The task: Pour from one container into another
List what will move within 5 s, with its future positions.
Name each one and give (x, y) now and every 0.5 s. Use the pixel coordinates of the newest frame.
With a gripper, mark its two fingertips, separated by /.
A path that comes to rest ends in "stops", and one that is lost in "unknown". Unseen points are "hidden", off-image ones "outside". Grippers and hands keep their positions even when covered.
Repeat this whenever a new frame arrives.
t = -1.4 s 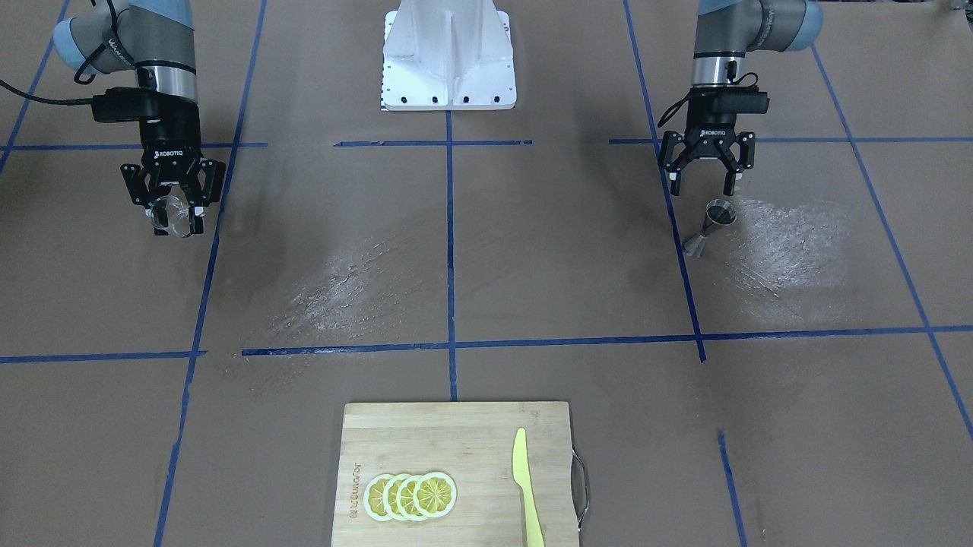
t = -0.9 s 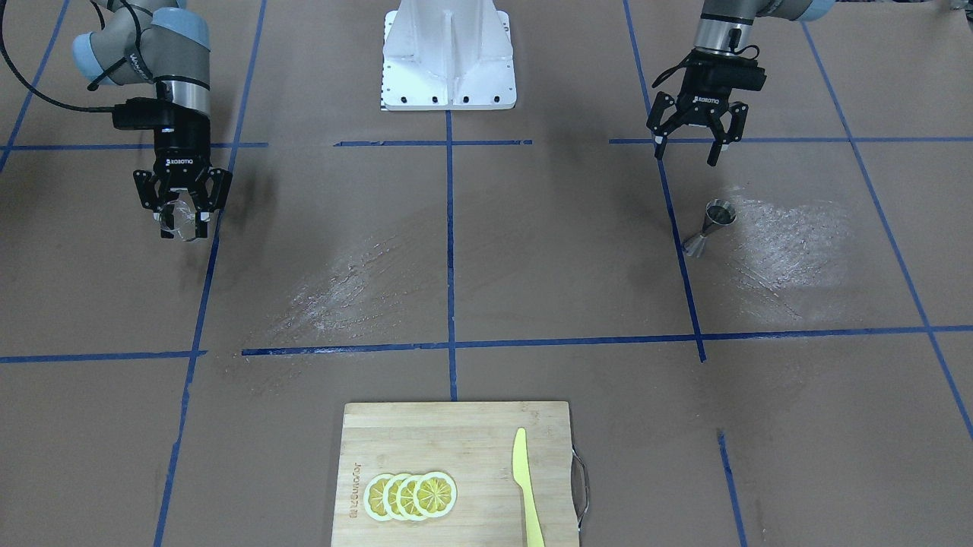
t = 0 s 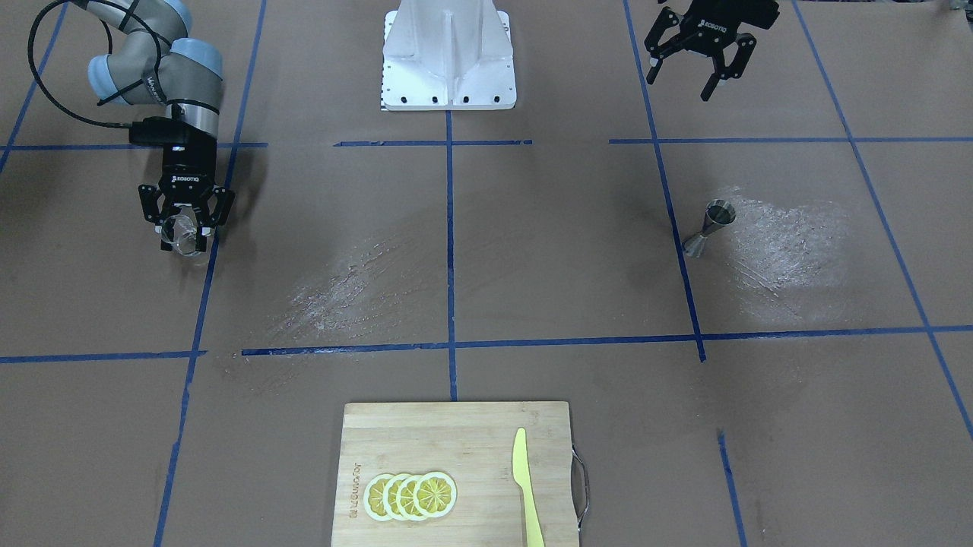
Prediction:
robot's left gripper: (701, 100)/(651, 85) (702, 96)/(651, 80) (702, 97)/(651, 81) (701, 98)/(650, 82) (697, 97)/(646, 80) (695, 96)/(644, 78) (709, 96)/(657, 76) (738, 103)/(681, 81) (788, 116)/(721, 97) (862, 126)/(783, 110) outside/(911, 159)
robot's right gripper: (198, 254)/(169, 253) (203, 257)/(174, 255) (210, 258)/(177, 257) (219, 253)/(166, 251) (216, 250)/(162, 248) (204, 231)/(149, 230) (204, 200)/(149, 203) (196, 162)/(142, 166) (183, 138)/(126, 137) (129, 124)/(67, 126) (31, 114)/outside

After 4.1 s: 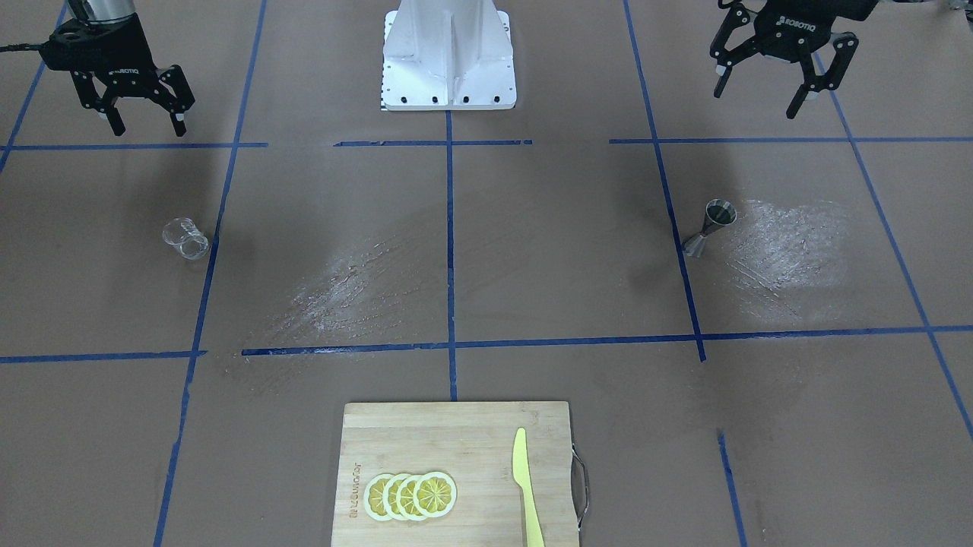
robot's left gripper: (804, 118)/(733, 100) (886, 133)/(805, 118) outside/(946, 173) outside outside outside outside outside stops
robot's right gripper: (174, 136)/(116, 134) (111, 121)/(47, 124) (5, 113)/outside outside outside outside outside outside outside outside outside

